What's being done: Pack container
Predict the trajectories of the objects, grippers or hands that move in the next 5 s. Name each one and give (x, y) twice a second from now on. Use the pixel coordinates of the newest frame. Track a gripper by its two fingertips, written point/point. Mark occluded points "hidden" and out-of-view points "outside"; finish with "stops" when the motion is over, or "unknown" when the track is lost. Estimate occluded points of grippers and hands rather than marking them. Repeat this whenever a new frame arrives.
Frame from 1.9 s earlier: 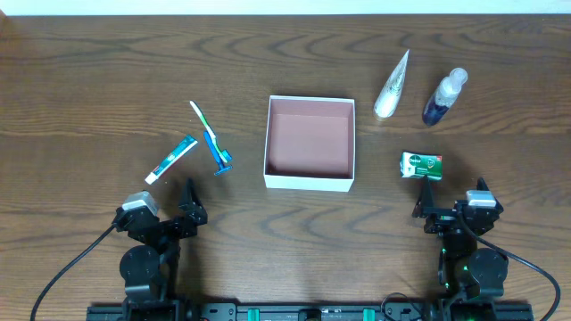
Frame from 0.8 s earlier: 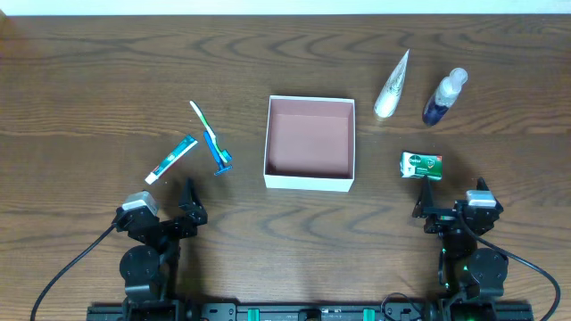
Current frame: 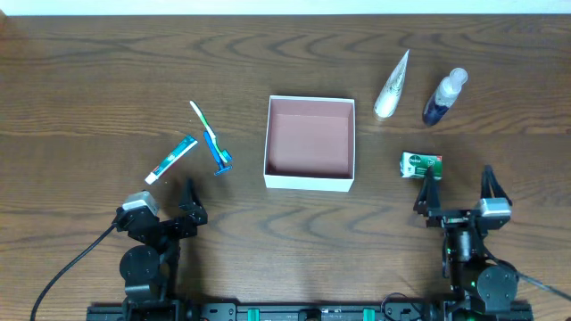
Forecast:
white cream tube: (392, 87) (392, 87) (392, 87) (392, 87) (391, 87) (390, 87) (393, 87) (395, 84) (356, 97) (318, 109) (288, 118)
robot's right gripper: (431, 168)/(483, 166) (415, 111)/(466, 102) (377, 45)/(414, 29) (361, 59)/(405, 55) (374, 63)/(420, 70) (383, 71)/(405, 76) (399, 71)/(407, 73) (407, 65)/(407, 65) (408, 70)/(408, 70) (324, 96)/(324, 96) (293, 102)/(293, 102)

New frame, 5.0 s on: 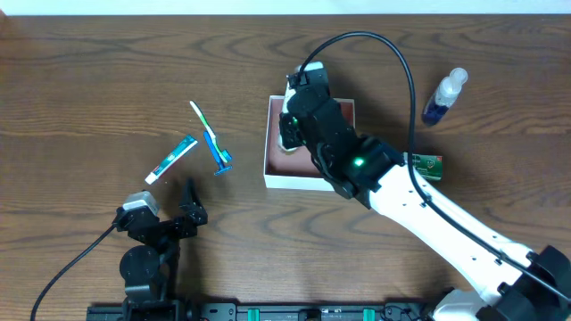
white cream tube: (288, 118) (293, 111) hidden (289, 108) (285, 106) (284, 107) (282, 107) hidden (281, 108) stops
robot's right gripper: (293, 102)/(293, 102) (296, 96)/(296, 96) (295, 91)/(295, 91) (293, 88)/(293, 88) (288, 89)/(288, 89) (285, 86)/(285, 86) (283, 87)/(283, 87) (268, 88)/(293, 87) (271, 90)/(296, 88) (339, 75)/(375, 75) (452, 74)/(489, 90)

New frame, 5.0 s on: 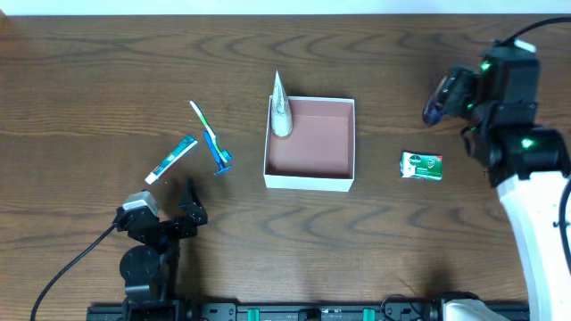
clear bottle with blue liquid: (444, 97) (444, 97) (444, 97) (444, 97) (444, 97) (443, 100) (441, 97) (420, 76) (381, 90) (343, 103) (311, 115)
robot's right gripper: (452, 74)/(489, 90) (461, 72)/(499, 88) (449, 70)/(485, 81) (442, 73)/(474, 79) (447, 73)/(465, 76) (448, 74)/(459, 76) (451, 74)/(456, 75) (430, 47)/(436, 48) (352, 71)/(358, 70) (319, 87)/(325, 87) (315, 89)/(321, 89)

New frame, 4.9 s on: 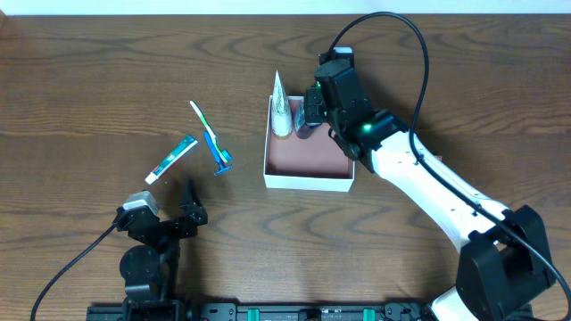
robot's right gripper: (316, 88)/(321, 88) (314, 93)/(319, 93) (313, 91)/(319, 91) (309, 89)/(321, 89) (306, 87)/(319, 87) (300, 85)/(312, 84) (286, 91)/(307, 89) (283, 86)/(306, 84) (305, 66)/(332, 64) (395, 66)/(440, 76) (430, 117)/(470, 143)

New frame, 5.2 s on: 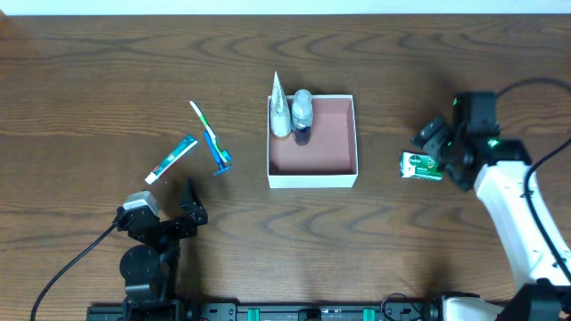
green and white soap bar: (421, 166) (421, 166) (421, 166) (422, 169) (429, 180) (434, 185) (432, 176) (413, 121) (364, 138) (314, 155) (294, 159)
robot's right gripper: (425, 138)/(456, 169) (421, 147)/(438, 180) (412, 150)/(429, 183) (423, 159)/(436, 184) (422, 175)/(442, 196) (426, 181)/(444, 194) (424, 172)/(441, 183) (401, 119)/(420, 124) (333, 137)/(352, 135) (293, 152)/(313, 147) (277, 154)/(297, 151)

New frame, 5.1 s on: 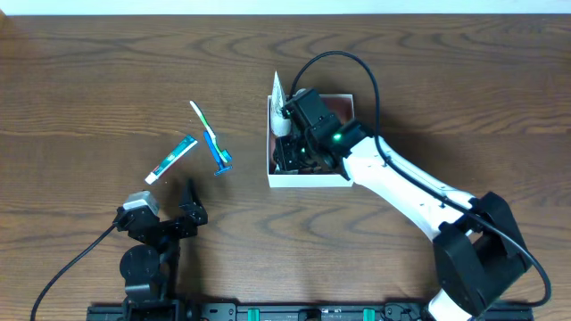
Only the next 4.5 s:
robot's left gripper: (148, 193)/(189, 181) (148, 193)/(189, 182) (148, 193)/(189, 182) (148, 193)/(189, 182) (148, 193)/(189, 182) (158, 204)/(195, 189) (152, 166)/(194, 151) (149, 151)/(191, 155) (156, 159)/(196, 167) (165, 166)/(203, 171)
robot's right gripper: (276, 157)/(295, 154) (275, 159)/(294, 156) (293, 165)/(315, 161) (391, 121)/(438, 136) (484, 114)/(520, 150) (484, 119)/(520, 155) stops

